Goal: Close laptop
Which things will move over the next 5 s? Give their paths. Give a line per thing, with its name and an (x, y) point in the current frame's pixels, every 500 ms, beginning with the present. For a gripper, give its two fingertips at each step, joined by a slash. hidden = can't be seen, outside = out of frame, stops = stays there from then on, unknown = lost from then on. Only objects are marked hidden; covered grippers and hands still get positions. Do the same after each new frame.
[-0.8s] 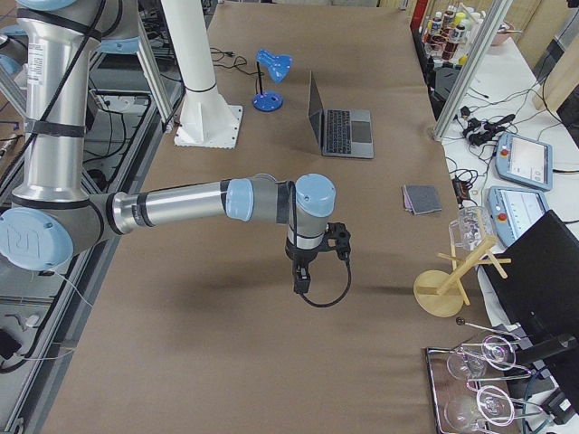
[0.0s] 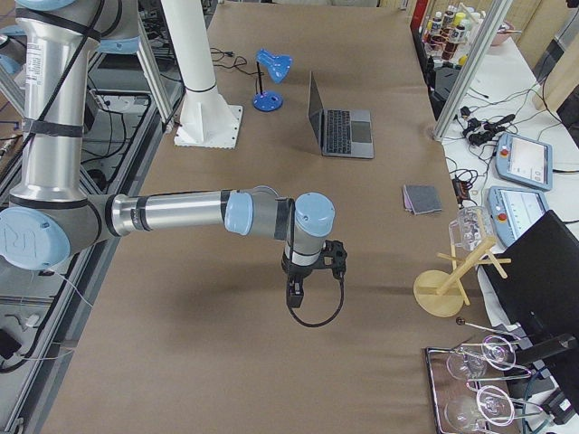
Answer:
left gripper: (294, 307)/(294, 305) (296, 303)/(296, 301) (297, 296)/(297, 294) (293, 241)/(293, 238) (288, 185)/(288, 182) (282, 144)/(282, 141) (281, 127)/(281, 124) (288, 122)/(288, 119) (295, 118)/(295, 115) (310, 116)/(310, 113) (325, 114)/(325, 111)
right gripper: outside outside outside outside (309, 31)/(309, 29) (305, 44)/(305, 42) (301, 62)/(301, 59) (303, 70)/(303, 68) (306, 79)/(306, 76) (316, 78)/(316, 75) (328, 76)/(328, 73)

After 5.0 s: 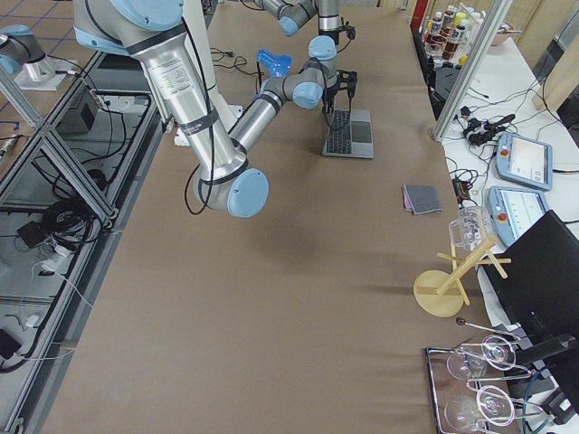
left gripper: (326, 114)/(326, 111) (342, 118)/(342, 115) (358, 122)/(358, 120) (359, 129)/(359, 126) (360, 135)/(360, 133) (363, 161)/(363, 158) (366, 202)/(366, 199) (356, 253)/(356, 250) (342, 298)/(342, 296) (344, 298)/(344, 295) (346, 297)/(346, 295)
right gripper: (328, 76)/(328, 73) (338, 79)/(338, 76) (348, 83)/(348, 80) (353, 87)/(353, 84) (358, 92)/(358, 89) (354, 73)/(354, 70) (344, 33)/(344, 31) outside outside outside outside

